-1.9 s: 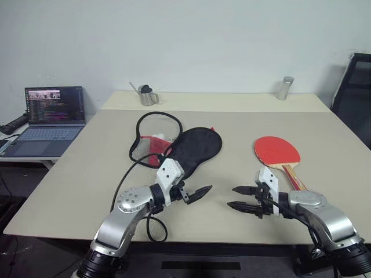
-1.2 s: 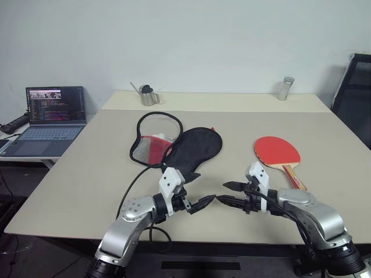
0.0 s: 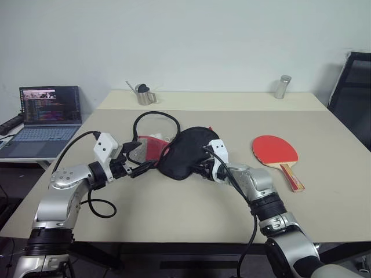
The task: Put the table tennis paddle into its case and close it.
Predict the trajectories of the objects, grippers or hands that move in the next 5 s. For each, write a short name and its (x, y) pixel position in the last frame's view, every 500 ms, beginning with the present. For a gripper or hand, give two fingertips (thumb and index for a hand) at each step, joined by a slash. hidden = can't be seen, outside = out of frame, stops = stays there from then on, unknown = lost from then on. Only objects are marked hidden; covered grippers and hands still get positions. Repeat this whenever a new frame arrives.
red and black paddle case: (172, 145) (171, 146) (169, 146) (172, 147) (183, 152) (195, 155) (200, 155) stops
white plush zipper charm: (156, 138) (154, 139) (152, 139) (152, 139) (156, 139) (164, 138) (169, 138) stops
left gripper: (158, 160)/(142, 143) (155, 157)/(141, 140) (155, 155)/(141, 138) (162, 159)/(148, 141) (170, 167)/(158, 148) (174, 166)/(163, 148) (178, 168)/(168, 149) (183, 168)/(173, 148) (188, 167)/(180, 146) stops
right gripper: (188, 168)/(192, 165) (183, 167)/(188, 164) (179, 167)/(183, 165) (189, 168)/(191, 166) (209, 171)/(211, 168) (228, 170)/(229, 168) (233, 169)/(234, 167) (249, 161)/(261, 158) (275, 161)/(293, 158) (276, 168)/(294, 165) (276, 169)/(287, 166)

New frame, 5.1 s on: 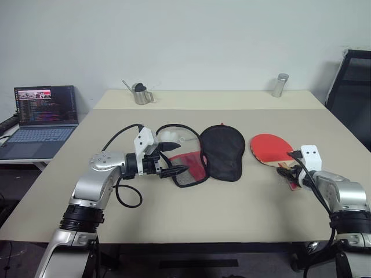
red table tennis paddle: (275, 156) (257, 145) (239, 133) (226, 139) (224, 141) (223, 143) (220, 145) (221, 146) (222, 146) (222, 146) (227, 147)
left gripper: (189, 167)/(181, 146) (185, 167)/(176, 147) (181, 167)/(172, 147) (181, 167)/(171, 147) (181, 167)/(171, 147) (181, 167)/(170, 147) (181, 168)/(170, 147) (177, 166)/(165, 147) (174, 165)/(160, 147) (157, 170)/(143, 155) (176, 163)/(163, 149)
right gripper: (277, 169)/(285, 166) (259, 160)/(267, 157) (241, 151)/(249, 148) (227, 155)/(234, 152) (223, 157)/(231, 154) (220, 158)/(229, 155) (213, 163)/(229, 158) (220, 160)/(234, 151) (226, 157)/(239, 143) (233, 160)/(246, 141) (239, 161)/(250, 142)

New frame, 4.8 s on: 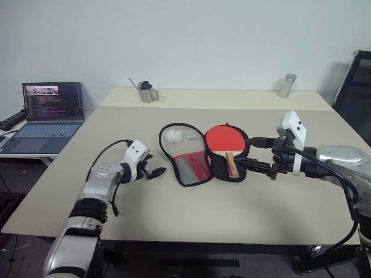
red table tennis paddle: (226, 147) (229, 147) (229, 147) (227, 147) (224, 146) (222, 146) (218, 146) (215, 146) (201, 159) (197, 173) (200, 180)
red and black paddle case: (204, 153) (212, 150) (225, 151) (226, 151) (225, 151) (222, 151) (218, 151) (216, 151) (202, 163) (198, 179) (201, 186)
white plush zipper charm: (173, 136) hidden hidden (173, 136) (172, 136) (170, 136) (166, 137) (164, 138) (164, 138) (169, 140) (172, 143)
left gripper: (166, 169)/(153, 156) (190, 155)/(178, 140) (224, 150)/(213, 133) (211, 144)/(200, 128) (197, 143)/(186, 125) (190, 143)/(179, 124) (188, 143)/(178, 124) (177, 158)/(168, 139) (170, 180)/(166, 159) (168, 202)/(166, 178) (167, 214)/(167, 188)
right gripper: (233, 160)/(245, 141) (247, 163)/(258, 144) (258, 166)/(272, 148) (251, 158)/(265, 149) (238, 157)/(254, 153) (229, 157)/(243, 156) (225, 156)/(233, 158) (222, 157)/(226, 159) (207, 170)/(211, 172) (206, 185)/(209, 186) (211, 191)/(214, 193)

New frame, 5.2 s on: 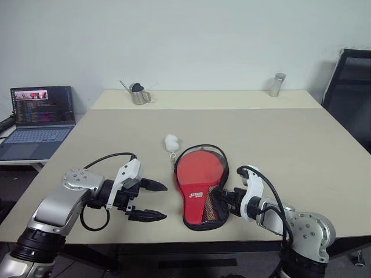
red table tennis paddle: (201, 181) (199, 182) (201, 189) stops
red and black paddle case: (202, 187) (201, 188) (202, 195) stops
left gripper: (167, 217)/(168, 189) (165, 217)/(166, 190) (166, 217)/(168, 189) (168, 214)/(168, 187) (176, 173)/(167, 153) (172, 151)/(158, 137) (182, 149)/(167, 140) (183, 148)/(170, 143) (180, 148)/(170, 144) (178, 148)/(170, 145) (179, 144)/(173, 141)
right gripper: (212, 192)/(215, 193) (209, 195)/(212, 195) (208, 211)/(213, 209) (222, 209)/(232, 200) (205, 180)/(216, 169) (192, 186)/(206, 171) (188, 185)/(203, 171) (187, 183)/(203, 169) (187, 181)/(203, 168) (186, 178)/(203, 167) (181, 187)/(196, 172)

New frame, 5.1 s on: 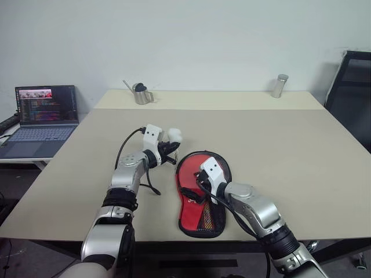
white plush zipper charm: (175, 137) (181, 144) (191, 139) (201, 144) (208, 142) (216, 141) (222, 144) (220, 147) (208, 144) (199, 141) (201, 142)
white handheld controller: hidden hidden hidden hidden hidden (8, 104) (14, 110) (12, 119) hidden hidden hidden
left gripper: (180, 142)/(174, 140) (184, 151)/(178, 148) (192, 146)/(187, 143) (200, 152)/(197, 148) (207, 151)/(205, 147) (214, 150)/(212, 147) (220, 152)/(219, 149) (220, 153)/(218, 146) (216, 146)/(211, 131) (204, 144)/(196, 123) (169, 161)/(157, 143)
right gripper: (180, 189)/(194, 174) (181, 189)/(196, 174) (184, 191)/(201, 178) (188, 194)/(204, 182) (187, 197)/(203, 185) (186, 198)/(202, 188) (184, 200)/(199, 190) (182, 201)/(198, 191) (181, 202)/(198, 191) (186, 196)/(203, 182) (207, 163)/(220, 149)
human hand: outside outside outside outside outside (6, 102)/(19, 99) (14, 109)/(32, 105) (13, 118)/(35, 114) outside outside outside

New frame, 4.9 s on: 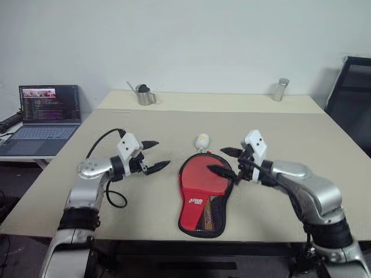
red table tennis paddle: (204, 189) (203, 189) (201, 191) (198, 192) (196, 193) (197, 193) (198, 193) (200, 193) (200, 193) (199, 193) (197, 193)
red and black paddle case: (205, 195) (203, 195) (202, 196) (198, 198) (197, 199) (197, 199) (199, 199) (200, 199) (201, 199) (199, 199) (197, 199)
left gripper: (170, 161)/(159, 142) (163, 163)/(150, 145) (165, 165)/(152, 146) (167, 167)/(155, 148) (170, 169)/(159, 150) (174, 172)/(163, 152) (183, 175)/(172, 155) (197, 179)/(186, 160) (196, 182)/(186, 162) (191, 178)/(180, 158) (186, 168)/(174, 150)
right gripper: (207, 166)/(220, 150) (206, 152)/(222, 145) (208, 158)/(220, 153) (206, 161)/(217, 158) (205, 164)/(213, 161) (205, 162)/(212, 156) (210, 151)/(223, 139) (219, 140)/(232, 131) (199, 144)/(210, 131) (191, 142)/(198, 128) (190, 133)/(197, 121)

